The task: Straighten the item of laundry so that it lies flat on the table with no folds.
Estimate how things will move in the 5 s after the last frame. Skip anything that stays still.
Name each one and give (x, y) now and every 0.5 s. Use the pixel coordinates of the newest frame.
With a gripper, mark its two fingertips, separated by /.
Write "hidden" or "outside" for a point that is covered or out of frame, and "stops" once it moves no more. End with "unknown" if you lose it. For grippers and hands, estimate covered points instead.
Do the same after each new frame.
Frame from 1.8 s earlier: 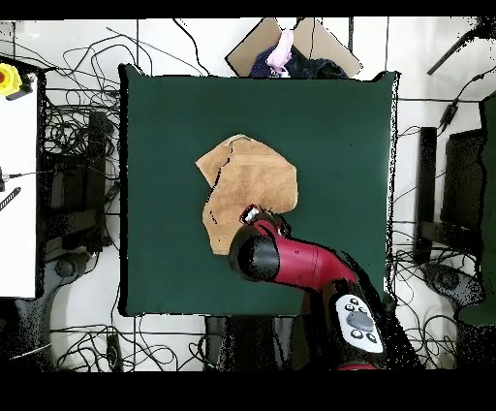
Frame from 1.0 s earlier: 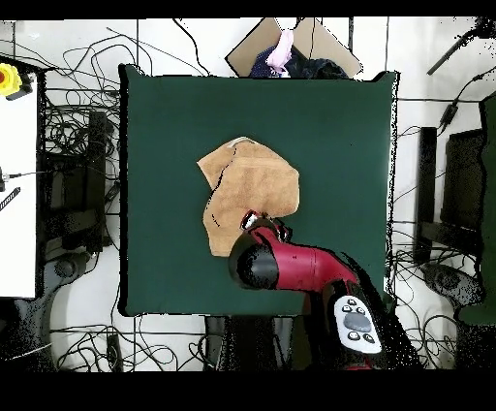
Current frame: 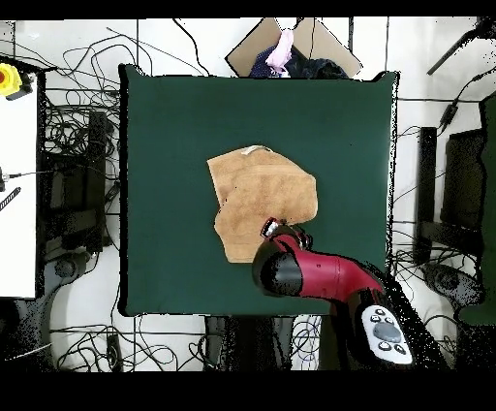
orange towel: (261, 202) (266, 205) (269, 207) (273, 210) (277, 213) (276, 214) (272, 215) (270, 216) (270, 217) (270, 220) (267, 225)
gripper: (284, 223)/(284, 223) (291, 226)/(291, 226) (295, 228)/(295, 228) (301, 230)/(301, 230) (306, 232)/(306, 232) (300, 230)/(300, 230) (286, 235)/(286, 235) (280, 236)/(280, 236) (281, 238)/(281, 238) (281, 243)/(281, 243) (272, 253)/(272, 253)

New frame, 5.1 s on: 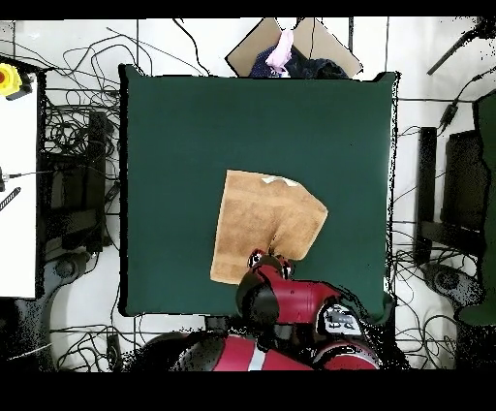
gripper: (272, 253)/(272, 253) (276, 255)/(276, 255) (281, 258)/(281, 258) (279, 258)/(279, 258) (276, 252)/(289, 257) (276, 252)/(289, 257) (272, 257)/(285, 262) (280, 258)/(294, 265) (270, 231)/(285, 236) (262, 219)/(276, 224) (256, 212)/(269, 219)

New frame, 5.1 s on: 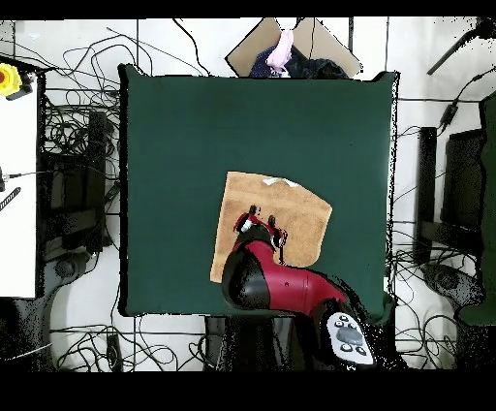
gripper: (256, 210)/(269, 217) (260, 199)/(272, 208) (267, 194)/(277, 203) (284, 194)/(293, 203) (300, 200)/(309, 210) (317, 206)/(326, 216) (326, 205)/(335, 216) (325, 205)/(334, 215) (304, 200)/(314, 210) (287, 198)/(298, 208) (277, 208)/(287, 217)

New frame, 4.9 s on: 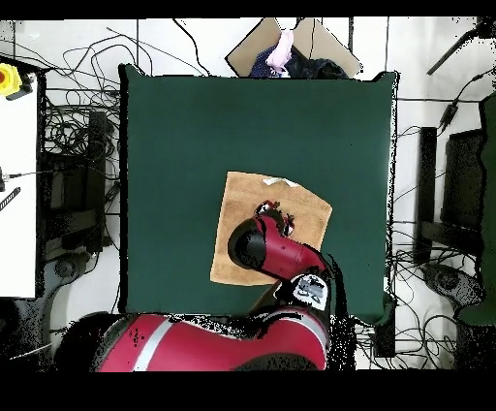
gripper: (278, 207)/(288, 216) (264, 216)/(273, 225) (253, 215)/(263, 223) (242, 212)/(252, 220) (247, 208)/(258, 215) (243, 205)/(253, 213) (247, 203)/(258, 211) (257, 203)/(267, 212) (269, 203)/(278, 213) (264, 213)/(273, 222) (263, 213)/(271, 223)

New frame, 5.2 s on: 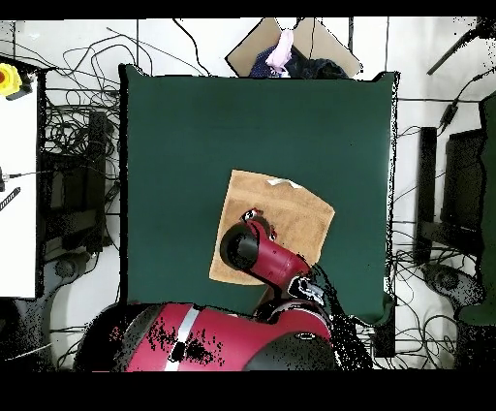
orange towel: (270, 227) (265, 229) (260, 230) (260, 230) (261, 230) (259, 231) (258, 231) (258, 230) (257, 230) (253, 225) (248, 217)
gripper: (260, 216)/(268, 225) (254, 221)/(254, 221) (249, 221)/(249, 221) (249, 221)/(249, 221) (249, 221)/(249, 221) (250, 220)/(250, 220) (245, 221)/(245, 221) (246, 220)/(246, 220) (245, 220)/(245, 220) (239, 215)/(239, 215) (237, 204)/(237, 204)

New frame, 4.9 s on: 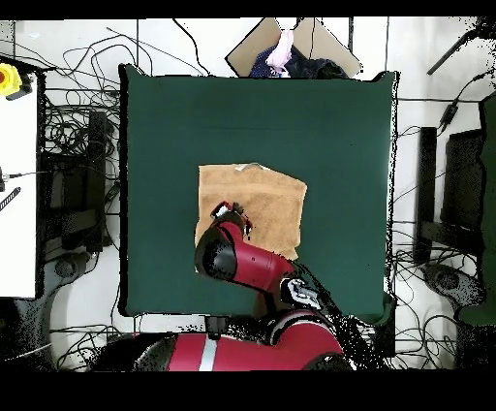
gripper: (236, 210)/(236, 210) (238, 200)/(238, 200) (239, 198)/(239, 198) (231, 202)/(236, 206) (226, 204)/(237, 212) (224, 207)/(234, 216) (240, 206)/(251, 215) (233, 245)/(245, 255) (254, 247)/(267, 256) (266, 243)/(280, 249) (227, 256)/(242, 255)

